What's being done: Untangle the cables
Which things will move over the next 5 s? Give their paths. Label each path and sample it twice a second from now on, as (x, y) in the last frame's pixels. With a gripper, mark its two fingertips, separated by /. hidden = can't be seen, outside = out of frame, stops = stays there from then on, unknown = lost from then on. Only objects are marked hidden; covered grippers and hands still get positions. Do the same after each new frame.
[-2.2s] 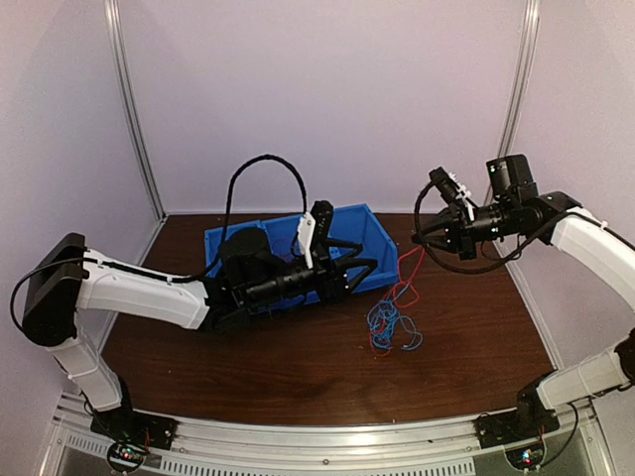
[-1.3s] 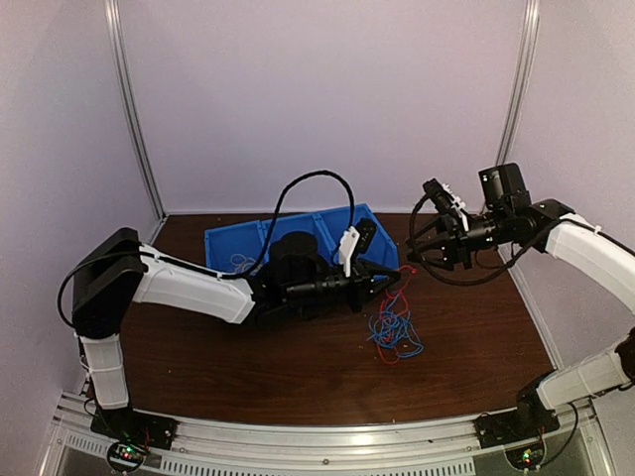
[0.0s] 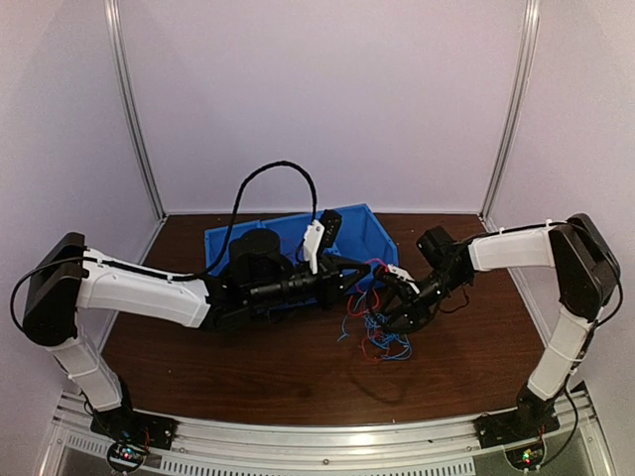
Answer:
red cable: (367, 303) (361, 297) (290, 216) (270, 231) (319, 278) (317, 334) (315, 331) (301, 309) (248, 243) (199, 209) (150, 174)
blue cable: (363, 315) (349, 307) (299, 298) (260, 305) (382, 311) (365, 333) (364, 332) (359, 324) (337, 300) (323, 300) (310, 301)
blue cable: (392, 338) (391, 337) (425, 310) (428, 315) (430, 316) (429, 321) (429, 323) (430, 322) (434, 314) (438, 312) (441, 311)
blue cable: (385, 334) (383, 333) (300, 320) (262, 325) (404, 323) (399, 336) (398, 337) (397, 333) (393, 310) (396, 313) (399, 316)
robot's left gripper: (368, 267)/(368, 268) (354, 258)/(354, 258) (235, 119)/(235, 119) (271, 173)/(272, 173) (293, 264)/(293, 264) (286, 304)/(286, 304) (286, 302)/(286, 302) (274, 291)/(274, 291) (164, 193)/(165, 193) (113, 131)/(113, 131) (25, 60)/(26, 60)
robot's right gripper: (384, 330)/(380, 316) (387, 321)/(387, 321) (446, 295)/(446, 295) (450, 275)/(457, 262) (410, 293)/(412, 270) (388, 333)/(385, 311) (392, 347)/(388, 324) (393, 333)/(393, 333) (418, 314)/(418, 314) (423, 310)/(423, 310) (427, 307)/(427, 307)

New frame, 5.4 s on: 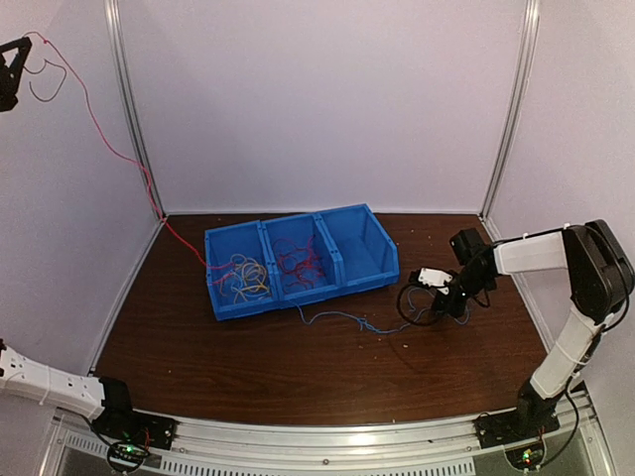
red cable: (111, 147) (97, 157) (52, 149) (164, 178) (264, 177) (299, 310) (283, 296) (282, 299) (277, 276) (237, 219) (113, 187)
blue cable: (300, 301) (303, 284) (158, 316) (118, 352) (323, 329) (378, 336) (376, 344) (375, 352) (383, 340) (404, 305) (422, 297)
blue cable: (443, 309) (458, 301) (482, 292) stops
blue cable: (402, 318) (412, 306) (460, 293) (468, 303) stops
robot's left gripper: (33, 41)/(33, 41) outside (10, 34)/(11, 34) (159, 97)/(159, 97) (218, 58)/(218, 58) (260, 242)/(260, 242) (234, 231)/(235, 231) (234, 230)/(234, 230) (233, 229)/(233, 229) (174, 146)/(175, 146) (136, 128)/(136, 128)
robot's right gripper: (435, 308)/(435, 308) (453, 297)/(453, 297) (468, 287)/(468, 287) (445, 284)/(450, 273) (434, 273)/(438, 260) (406, 322)/(406, 303) (393, 343)/(387, 323) (393, 350)/(386, 328) (383, 367)/(381, 362) (429, 317)/(429, 317) (432, 309)/(433, 307)

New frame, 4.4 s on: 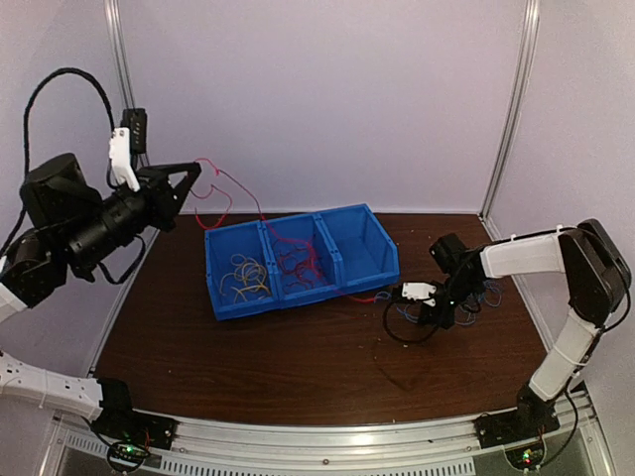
red cable: (268, 226) (90, 185) (256, 199) (289, 216) (292, 205) (296, 229) (299, 250) (301, 263) stops
blue cable: (401, 306) (421, 297) stops
robot's left gripper: (197, 167)/(197, 167) (112, 119)/(112, 119) (201, 147)/(201, 147) (291, 146)/(291, 146) (283, 133)/(283, 133) (286, 161)/(286, 161) (299, 233)/(300, 233) (301, 246)/(302, 247) (297, 218)/(302, 218) (268, 206)/(280, 210) (271, 210)/(284, 216)
robot's right gripper: (420, 323)/(420, 323) (433, 307)/(433, 307) (428, 286)/(434, 271) (423, 280)/(433, 262) (423, 288)/(433, 269) (423, 291)/(434, 272) (423, 291)/(433, 272) (423, 293)/(433, 274) (423, 294)/(433, 275) (428, 279)/(439, 263) (428, 285)/(435, 275)

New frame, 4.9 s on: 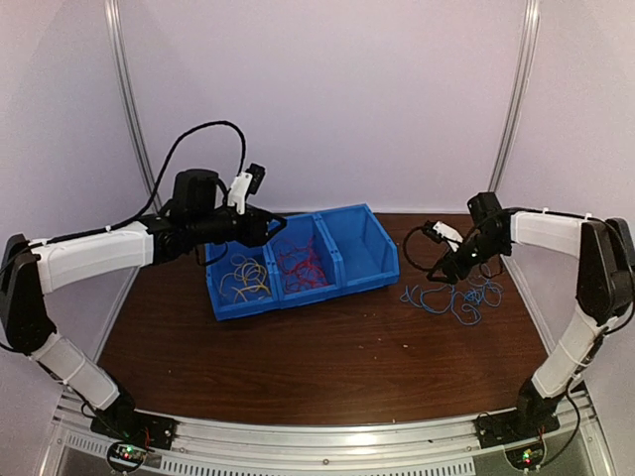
blue cable: (425, 298) (425, 298) (425, 296) (413, 281) (403, 240) (383, 215) (363, 215) (355, 238) (354, 257) stops
robot's left gripper: (272, 218)/(285, 223) (269, 204)/(282, 209) (269, 204)/(282, 209) (289, 221)/(301, 229) (336, 253)/(345, 267) (325, 259)/(338, 270) (259, 221)/(277, 227) (247, 206)/(266, 211) (250, 207)/(269, 213) (258, 215)/(276, 222) (259, 218)/(277, 226)
robot's right gripper: (430, 278)/(438, 267) (424, 290)/(430, 279) (416, 292)/(416, 292) (409, 245)/(409, 245) (393, 209)/(393, 209) (373, 175)/(373, 175) (370, 171)/(370, 171) (355, 211)/(364, 208) (416, 206)/(429, 201) (459, 271)/(469, 262) (456, 278)/(456, 278)

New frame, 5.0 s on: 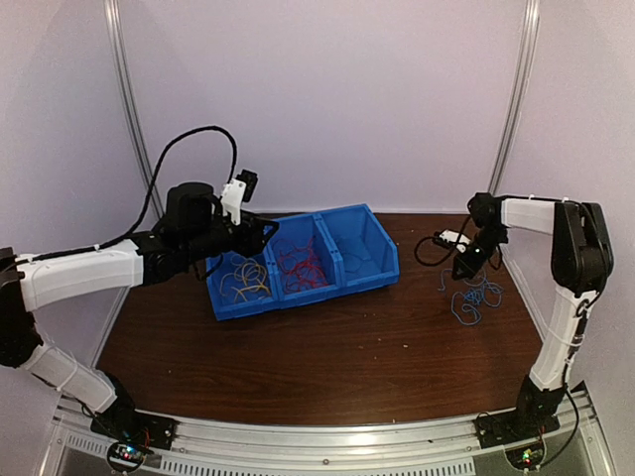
blue cable: (476, 289) (437, 238) (406, 193) (405, 180) (383, 196) (372, 212) (359, 217) (356, 228) (358, 242) (357, 250) (356, 253)
blue cable: (468, 303) (461, 306) (454, 307) stops
robot's left gripper: (260, 219)/(278, 227) (293, 243)/(305, 255) (339, 261)/(350, 275) (372, 262)/(386, 274) (318, 231)/(336, 244) (224, 193)/(246, 200) (222, 189)/(244, 197) (224, 190)/(246, 198) stops
robot's right gripper: (454, 277)/(454, 277) (405, 244)/(405, 244) (412, 106)/(412, 106) (398, 122)/(398, 122) (383, 126)/(383, 126) (365, 159)/(365, 158) (347, 193)/(347, 193) (340, 174)/(340, 174) (354, 211)/(354, 211) (362, 228)/(370, 223) (437, 246)/(447, 239)

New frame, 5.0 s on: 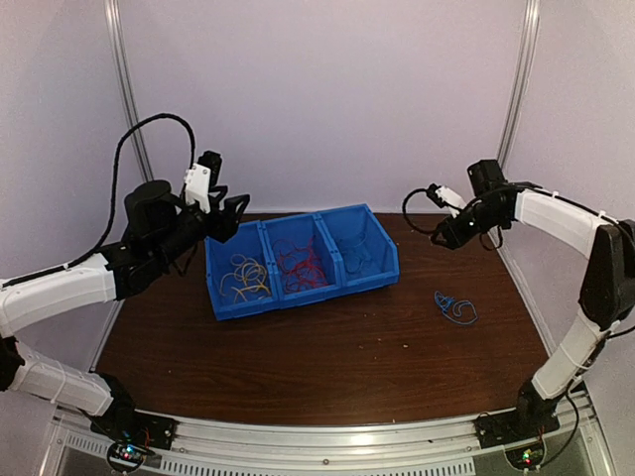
blue cable: (454, 307) (454, 307) (452, 307) (431, 292) (401, 292) (393, 346) stops
robot's left gripper: (227, 190)/(248, 198) (229, 193)/(250, 202) (230, 193)/(251, 202) (238, 194)/(257, 204) (331, 277)/(341, 301) (328, 331)/(337, 347) (354, 330)/(361, 344) (359, 333)/(365, 345) (365, 326)/(371, 339) (375, 342)/(379, 359) (372, 355)/(373, 359)
robot's right gripper: (432, 241)/(442, 233) (465, 316)/(472, 305) (451, 326)/(456, 316) (444, 317)/(444, 317) (399, 296)/(399, 296) (396, 353)/(396, 353) (395, 350)/(395, 350) stops

